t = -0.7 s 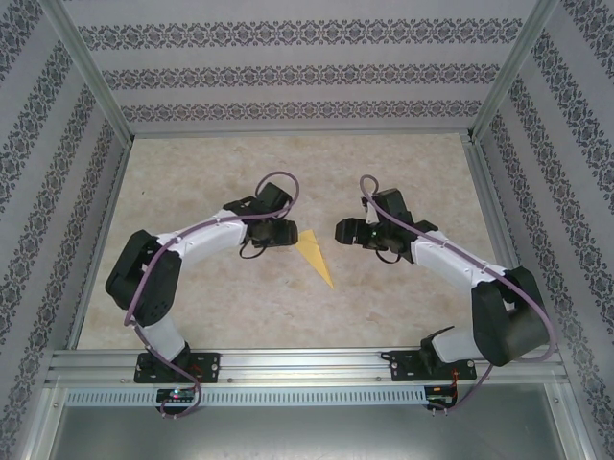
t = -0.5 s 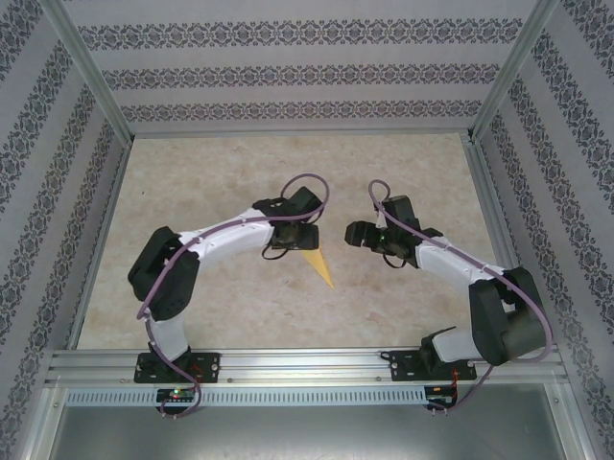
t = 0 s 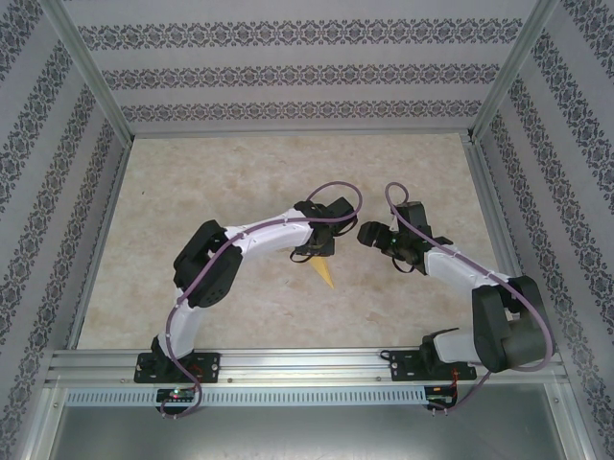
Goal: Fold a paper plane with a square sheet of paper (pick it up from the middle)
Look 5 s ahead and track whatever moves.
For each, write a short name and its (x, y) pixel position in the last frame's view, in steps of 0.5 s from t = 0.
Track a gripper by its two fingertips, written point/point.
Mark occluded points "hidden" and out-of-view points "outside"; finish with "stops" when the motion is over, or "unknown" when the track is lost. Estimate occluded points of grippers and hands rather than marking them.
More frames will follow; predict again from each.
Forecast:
yellow paper plane: (314, 254) (315, 255) (315, 254) (316, 251) (325, 233) (321, 238) (313, 246) (308, 247) stops
robot's left gripper: (304, 249)/(317, 249) (301, 252)/(309, 252) (300, 253)/(308, 252) (310, 243)/(311, 243) (312, 236)/(312, 235) (305, 233)/(305, 233) (294, 250)/(294, 250) stops
robot's right gripper: (361, 234)/(382, 243) (360, 234)/(381, 243) (359, 235)/(379, 244) (357, 231)/(376, 239) (343, 232)/(363, 238) (335, 234)/(352, 241) (316, 242)/(325, 244) (303, 251)/(314, 251) (304, 256)/(315, 256) (301, 262)/(313, 262) (301, 266)/(312, 265)

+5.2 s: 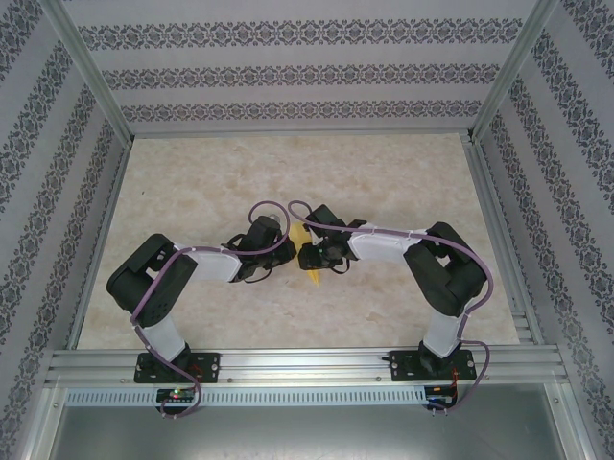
yellow paper plane: (305, 248) (312, 245) (318, 243) (317, 241) (308, 209) stops
robot's left gripper: (292, 250)/(293, 250) (270, 249)/(285, 242) (250, 259)/(274, 248) (242, 259)/(272, 247) (235, 259)/(266, 247) (234, 259)/(265, 247) (226, 247)/(258, 235) (170, 220)/(204, 205) (157, 229)/(191, 220) (176, 218)/(209, 216) (182, 212)/(215, 212)
robot's right gripper: (303, 265)/(311, 264) (318, 256)/(319, 256) (322, 254)/(326, 254) (321, 254)/(322, 254) (309, 216)/(310, 216) (309, 219)/(312, 219) (304, 210)/(319, 209) (364, 176)/(400, 181) (420, 206)/(454, 214) (415, 201)/(448, 207) (411, 197)/(444, 203)

